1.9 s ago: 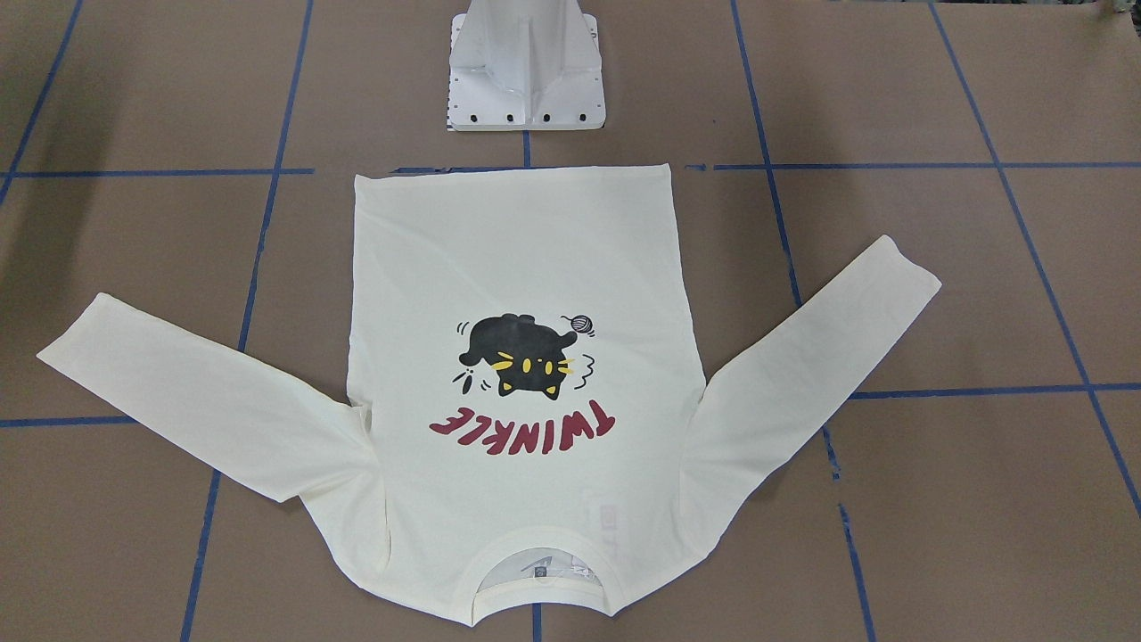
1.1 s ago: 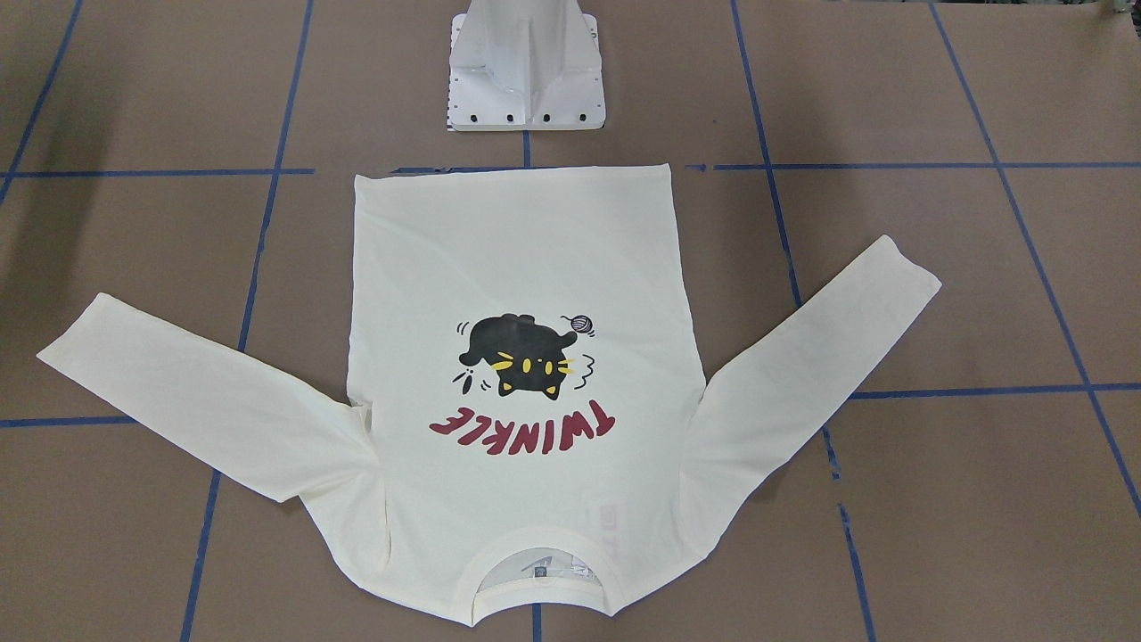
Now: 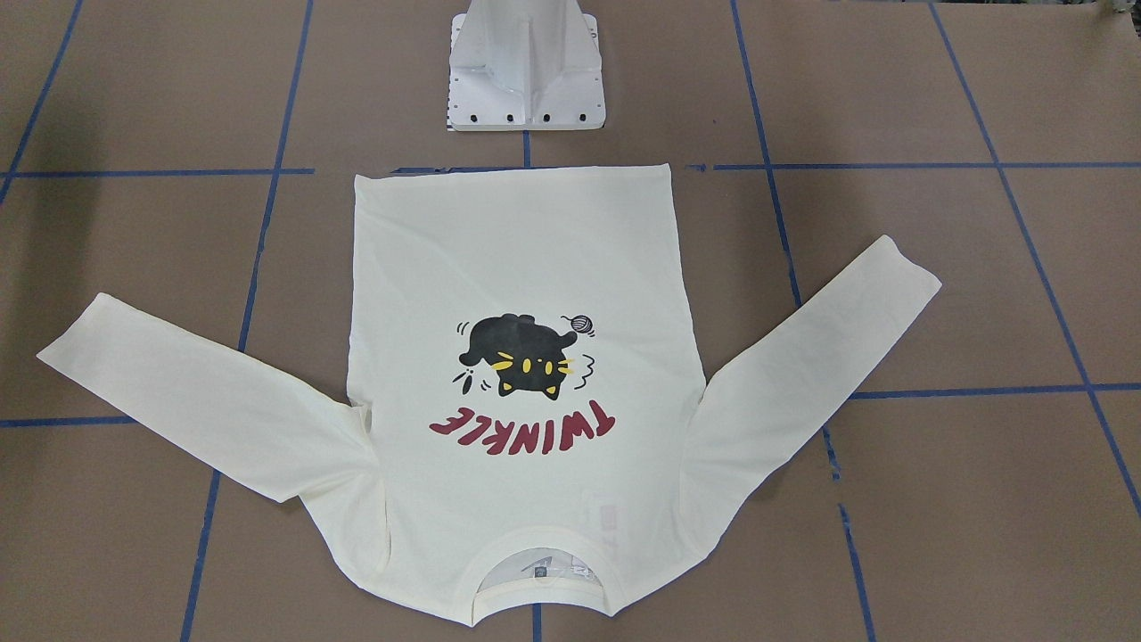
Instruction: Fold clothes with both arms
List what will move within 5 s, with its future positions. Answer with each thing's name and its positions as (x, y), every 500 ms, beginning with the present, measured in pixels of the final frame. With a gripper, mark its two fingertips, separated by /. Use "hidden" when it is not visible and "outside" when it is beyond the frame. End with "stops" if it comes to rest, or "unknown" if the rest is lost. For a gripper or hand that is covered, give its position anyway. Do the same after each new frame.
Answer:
robot's right gripper: outside outside (7, 315)/outside (55, 338)/(11, 343) (72, 365)/(32, 370) (68, 361)/(29, 367) (64, 360)/(28, 365) (64, 358)/(30, 363) (64, 358)/(39, 361) (63, 357)/(62, 357) (103, 349)/(102, 349)

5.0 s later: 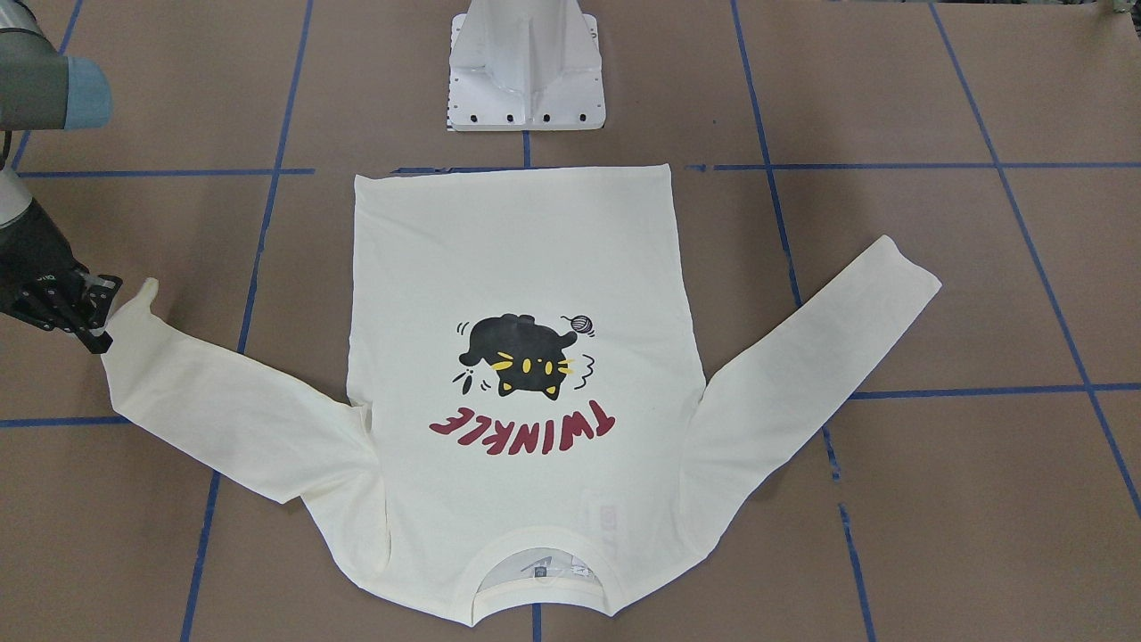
cream long-sleeve shirt with cat print: (522, 394) (539, 394) (548, 393) (555, 393) stops
robot's left gripper: outside outside outside outside outside outside outside (1130, 289)/(1051, 259) (1019, 274)/(956, 251) (949, 262)/(895, 244) (920, 257)/(868, 240)
robot's right gripper: (104, 349)/(103, 349) (222, 374)/(220, 374) (448, 410)/(447, 410) (609, 403)/(608, 403) (678, 389)/(673, 388) (736, 374)/(669, 367) (680, 389)/(587, 380) (438, 395)/(335, 405) (161, 361)/(56, 393) (57, 317)/outside (50, 307)/outside

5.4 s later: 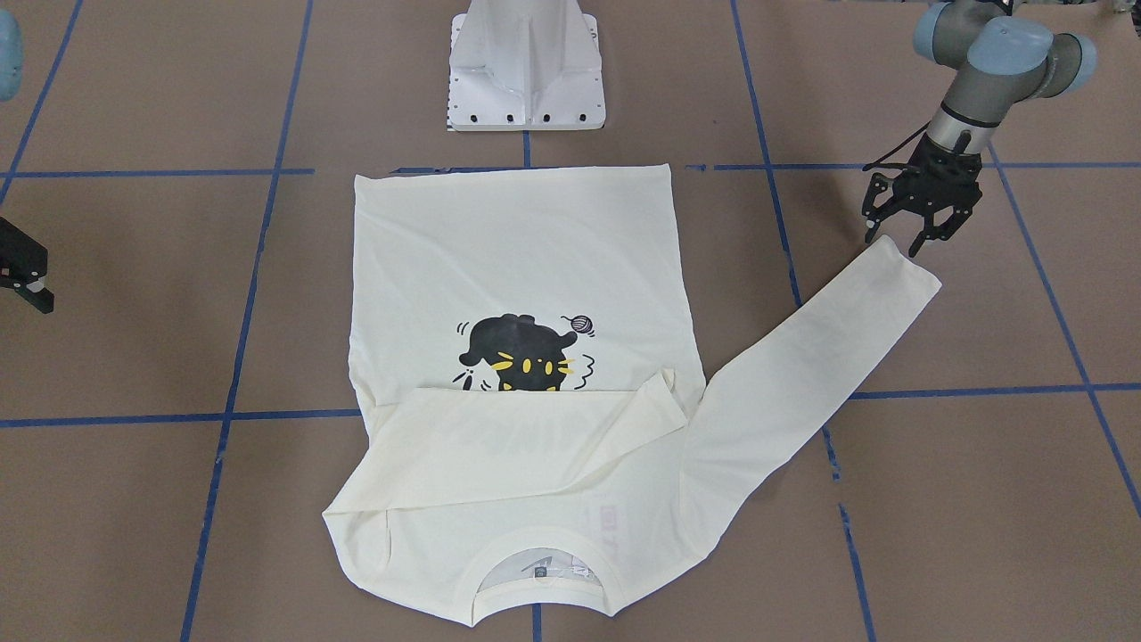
cream long-sleeve shirt with cat print: (558, 392) (557, 392) (557, 392) (555, 393) (546, 394) (538, 396) (530, 397) stops
robot's left gripper: (910, 255)/(866, 241) (905, 256)/(873, 246) (887, 251)/(886, 251) (885, 287)/(884, 287) (826, 356)/(824, 355) (678, 422)/(676, 422) (490, 414)/(489, 414) (443, 383)/(442, 383) (421, 365)/(401, 357) (472, 372)/(410, 345) (615, 370)/(546, 340)
robot's right gripper: (48, 307)/outside (48, 307)/outside (46, 307)/outside (32, 305)/outside (24, 305)/outside (17, 306)/outside (5, 308)/outside (0, 308)/outside (0, 309)/outside (30, 313)/outside (158, 327)/(63, 358)

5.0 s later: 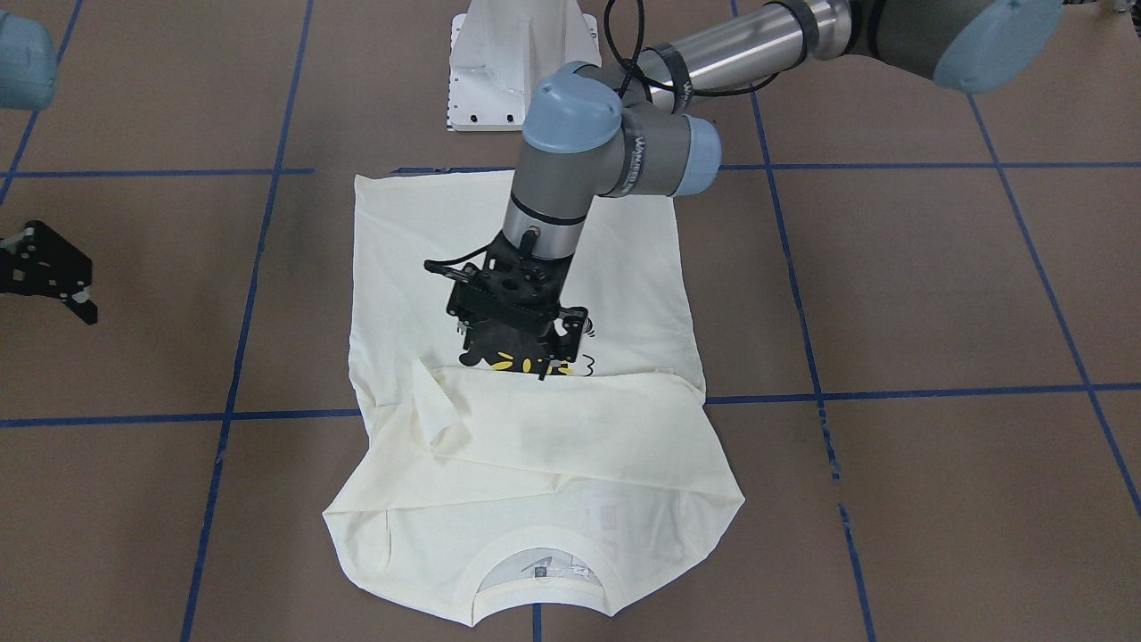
robot's left gripper: (618, 369)/(550, 339) (779, 336)/(708, 301) (817, 319)/(744, 285) (820, 315)/(747, 282) (822, 303)/(749, 270) (823, 293)/(749, 261) (826, 292)/(752, 261) (830, 305)/(758, 277) (826, 308)/(754, 282) (799, 292)/(730, 269) (750, 231)/(687, 215)
robot's right gripper: (161, 327)/(65, 358) (314, 343)/(231, 360) (438, 396)/(365, 398) (458, 411)/(387, 412) (472, 409)/(410, 410) (469, 403)/(420, 407) (440, 419)/(422, 422) (408, 439)/(406, 440) (379, 438)/(337, 450) (376, 364)/(296, 382) (359, 246)/(290, 256)

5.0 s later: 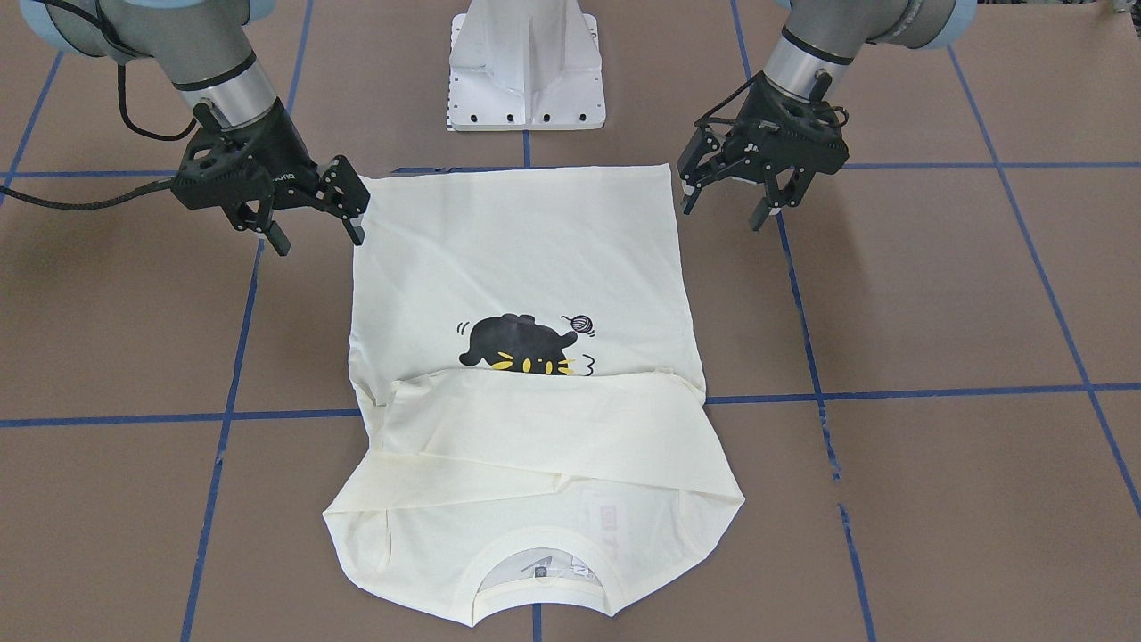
robot's left gripper: (750, 230)/(686, 214) (697, 177)/(650, 174) (677, 168)/(649, 170) (678, 168)/(650, 171) (677, 171)/(652, 174) (674, 171)/(651, 174) stops
robot's right gripper: (359, 245)/(290, 254) (357, 195)/(307, 196) (358, 188)/(318, 182) stops

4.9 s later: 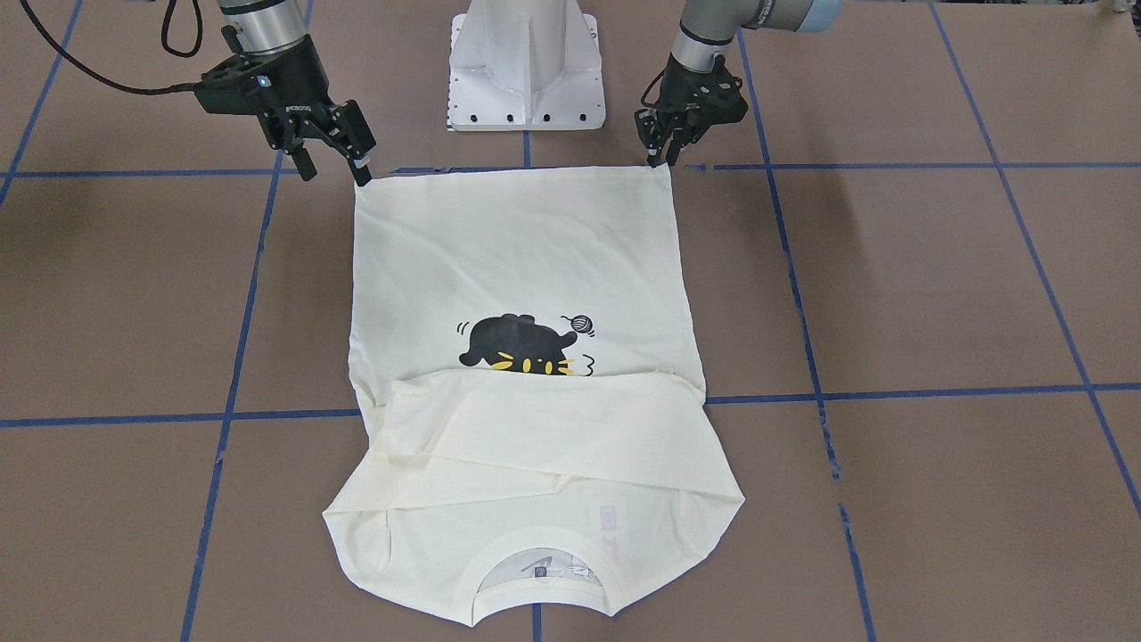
cream long-sleeve shirt with cat print: (526, 396) (526, 396) (526, 396) (526, 396) (526, 396) (526, 396) (526, 396) (526, 396) (525, 383) (520, 335) (517, 300)
robot's left gripper: (668, 166)/(652, 168) (667, 169)/(655, 171) (668, 172)/(656, 173) (663, 173)/(662, 173) (659, 170)/(658, 170) (660, 172)/(659, 172) (662, 173)/(661, 173) (664, 174)/(663, 174) (665, 174)/(664, 174) (664, 158)/(663, 158) (679, 50)/(678, 50)
robot's right gripper: (365, 185)/(315, 180) (367, 184)/(317, 180) (367, 184)/(317, 179) (368, 184)/(320, 179) (369, 181)/(331, 172) (376, 180)/(344, 171) (375, 182)/(349, 174) (373, 184)/(353, 178) (361, 183)/(360, 182) (361, 157)/(361, 157) (340, 41)/(339, 41)

